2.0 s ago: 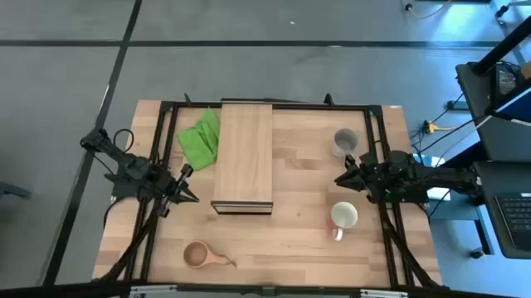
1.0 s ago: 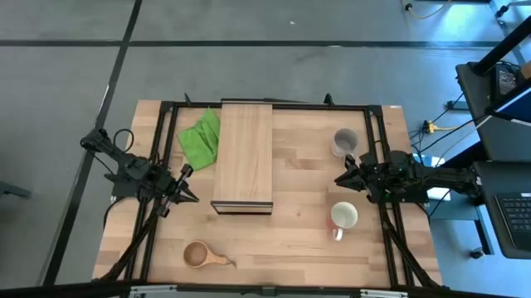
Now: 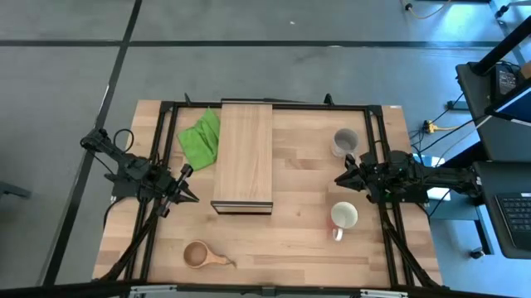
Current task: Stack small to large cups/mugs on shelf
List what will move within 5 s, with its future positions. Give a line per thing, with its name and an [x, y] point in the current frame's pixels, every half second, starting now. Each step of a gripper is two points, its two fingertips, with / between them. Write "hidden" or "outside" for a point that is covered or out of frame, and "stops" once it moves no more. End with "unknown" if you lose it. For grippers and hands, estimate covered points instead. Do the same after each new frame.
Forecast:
robot's right gripper: [337, 183]/[335, 180] [369, 180]/[365, 177] [340, 162]/[340, 158] [341, 170]/[341, 167] [338, 175]/[339, 172] [361, 187]/[363, 184] [357, 207]/[363, 200] [351, 213]/[358, 209] [352, 212]/[358, 207] [348, 214]/[353, 210] [345, 210]/[346, 210]

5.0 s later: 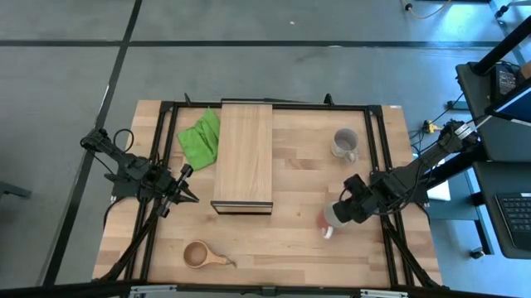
red and white mug: [333, 217] [321, 198] [330, 204] [331, 206] [331, 207] stops
robot's right gripper: [345, 210]/[346, 210] [335, 201]/[336, 201] [346, 203]/[348, 203] [341, 210]/[343, 210] [340, 209]/[343, 209] [341, 208]/[350, 207] [345, 209]/[350, 202] [335, 199]/[336, 189] [334, 205]/[331, 195] [330, 205]/[327, 196] [328, 201]/[328, 200]

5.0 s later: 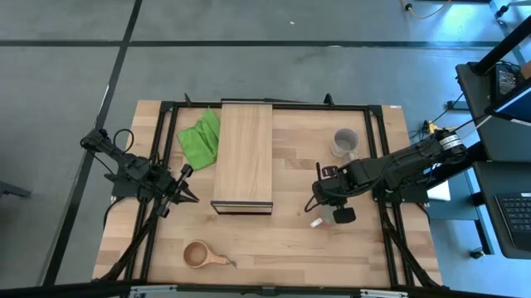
red and white mug: [329, 210] [323, 204] [322, 204] [322, 204] [322, 204] [322, 201] [316, 184] [299, 162] [280, 140] [265, 134] [260, 136]
robot's right gripper: [328, 201]/[328, 200] [326, 193]/[326, 192] [325, 193]/[325, 190] [324, 196]/[325, 189] [326, 195]/[326, 191] [324, 192]/[324, 190] [319, 174]/[320, 171] [307, 153]/[307, 151] [284, 129]/[285, 127] [271, 125]/[272, 123] [265, 125]/[266, 124]

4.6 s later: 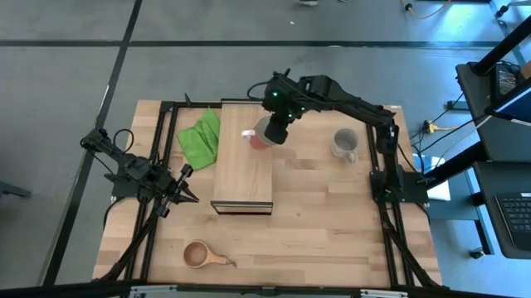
red and white mug: [263, 133] [260, 136] [257, 140] stops
robot's left gripper: [198, 201]/[198, 202] [198, 201]/[198, 202] [198, 201]/[198, 202] [198, 201]/[198, 202] [199, 198]/[199, 199] [160, 162]/[160, 163] [143, 136]/[143, 136] [168, 121]/[168, 122] [187, 129]/[187, 130] [202, 123]/[202, 124] [215, 118]/[214, 118]
robot's right gripper: [269, 125]/[270, 123] [263, 126]/[264, 124] [262, 132]/[263, 130] stops

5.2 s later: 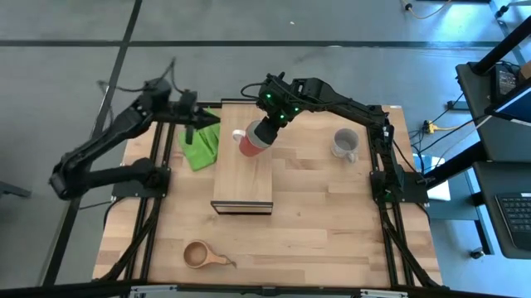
robot's left gripper: [220, 120]/[220, 121] [229, 129]/[229, 130] [235, 132]/[235, 133] [238, 139]/[238, 140] stops
robot's right gripper: [262, 130]/[263, 129] [265, 121]/[266, 120] [263, 124]/[265, 122] [262, 123]/[264, 122] [263, 123]/[264, 121] [264, 124]/[265, 122] [263, 123]/[264, 122] [261, 123]/[263, 121] [260, 121]/[263, 119] [261, 117]/[264, 115] [261, 117]/[264, 114]

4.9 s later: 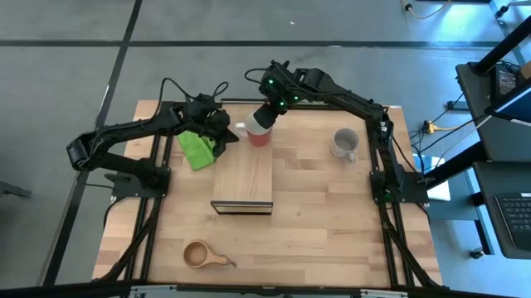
robot's left gripper: [238, 139]/[238, 140] [238, 139]/[238, 140] [238, 139]/[238, 140] [238, 139]/[239, 140] [235, 136]/[235, 136] [230, 129]/[230, 130] stops
robot's right gripper: [262, 116]/[264, 114] [260, 118]/[262, 116] [263, 118]/[266, 116] [278, 111]/[281, 108] [283, 126]/[283, 125] [280, 133]/[280, 133] [285, 142]/[285, 142] [273, 143]/[273, 143] [269, 139]/[269, 139] [264, 140]/[264, 140] [262, 137]/[262, 137]

